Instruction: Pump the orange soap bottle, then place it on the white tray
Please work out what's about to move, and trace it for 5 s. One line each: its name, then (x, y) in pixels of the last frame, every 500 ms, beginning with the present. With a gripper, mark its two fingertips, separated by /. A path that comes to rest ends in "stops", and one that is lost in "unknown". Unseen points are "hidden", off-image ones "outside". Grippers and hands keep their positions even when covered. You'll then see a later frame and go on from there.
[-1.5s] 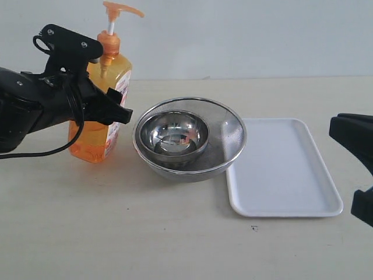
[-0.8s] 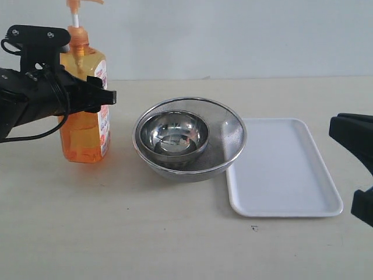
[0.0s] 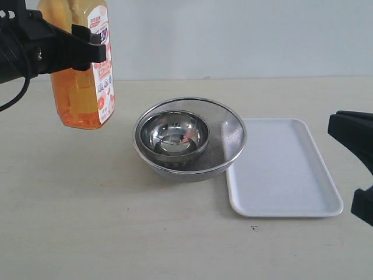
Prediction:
orange soap pump bottle: (79, 50) (106, 44) (134, 38) (159, 37) (202, 40) (251, 45) (279, 41) (300, 47) (309, 59) (308, 81) (306, 100)
robot's left gripper: (57, 34)/(98, 40) (80, 29)/(119, 39) (110, 8)/(151, 21) (134, 9)/(175, 23) (188, 2)/(230, 17) (238, 6)/(282, 23) (262, 4)/(309, 20) (282, 22)/(329, 31) (294, 39)/(338, 49) (288, 74)/(328, 86) (292, 82)/(332, 94)
robot's right gripper: (331, 121)/(331, 121) (331, 122)/(331, 122) (335, 129)/(335, 129) outside outside stops

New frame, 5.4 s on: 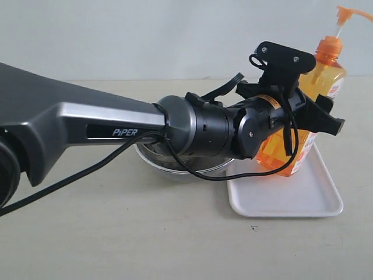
orange soap pump bottle: (305, 106) (304, 106) (297, 107) stops
robot's left gripper: (292, 87)/(331, 101) (292, 88)/(331, 102) (287, 80)/(335, 91) (297, 60)/(347, 72) (304, 38)/(357, 53) (295, 39)/(336, 54) (285, 50)/(291, 53) (237, 38)/(240, 40) (198, 8)/(200, 10) (127, 11)/(130, 13) (60, 17)/(63, 19)

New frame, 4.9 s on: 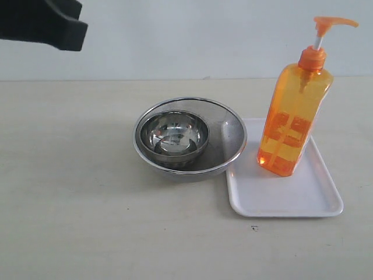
robot's left gripper: (70, 11)/(74, 12) outside outside outside stops
robot's right gripper: outside outside outside outside (360, 48)/(360, 48) (345, 64)/(350, 62) (351, 53)/outside (304, 60)/(339, 54) (304, 62)/(338, 62) (295, 53)/(329, 54) (283, 59)/(314, 59)

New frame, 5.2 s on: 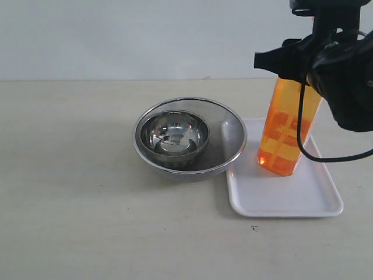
orange soap pump bottle: (297, 107) (294, 106) (290, 105) (286, 104) (283, 106) (283, 108) (287, 109) stops
robot's right gripper: (285, 57)/(316, 57) (289, 59)/(313, 57) (273, 62)/(296, 58) (272, 62)/(296, 56) (266, 66)/(288, 59) (262, 68)/(284, 59) (265, 67)/(288, 60) (267, 66)/(289, 59) (269, 64)/(291, 57) (265, 65)/(285, 57) (265, 65)/(286, 57)

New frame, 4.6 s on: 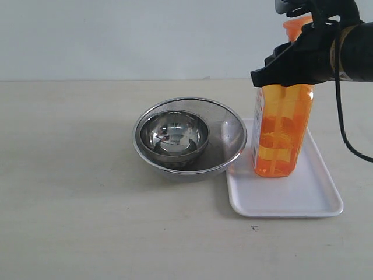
robot's right gripper: (265, 65)/(285, 57) (266, 65)/(286, 57) (269, 66)/(297, 55) (269, 68)/(316, 52) (285, 49)/(339, 36) (282, 34)/(338, 26) outside outside outside stops

